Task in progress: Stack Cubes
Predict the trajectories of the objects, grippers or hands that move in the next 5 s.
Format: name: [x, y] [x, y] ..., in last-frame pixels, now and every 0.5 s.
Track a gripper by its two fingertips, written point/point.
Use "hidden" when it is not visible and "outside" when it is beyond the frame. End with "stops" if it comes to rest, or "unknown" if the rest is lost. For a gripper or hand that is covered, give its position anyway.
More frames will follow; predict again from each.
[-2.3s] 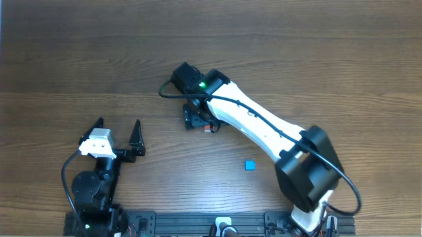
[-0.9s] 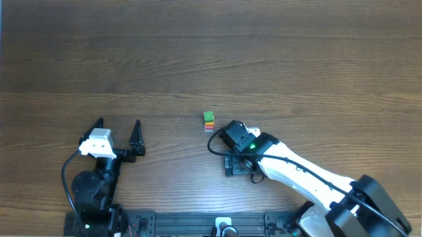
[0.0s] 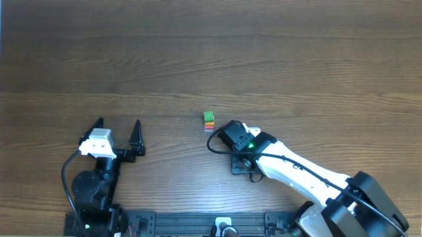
robot's right gripper: [239, 164]/[255, 164] [240, 164]/[253, 164] [243, 164]/[251, 164] [246, 165]/[250, 165] [227, 123]/[232, 123] [213, 110]/[218, 110] [208, 113]/[213, 112] stops

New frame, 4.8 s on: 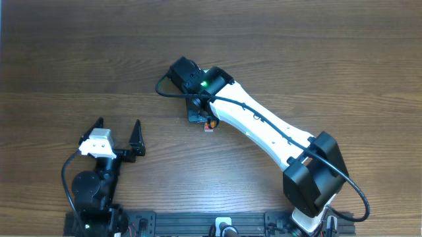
robot's right gripper: [205, 113]/[209, 112] [205, 113]/[209, 112] [199, 115]/[215, 113] [191, 114]/[223, 108] [265, 66]/[308, 66] [316, 104]/[361, 108] [294, 122]/[334, 120] [287, 120]/[324, 117] [284, 122]/[319, 120] stops

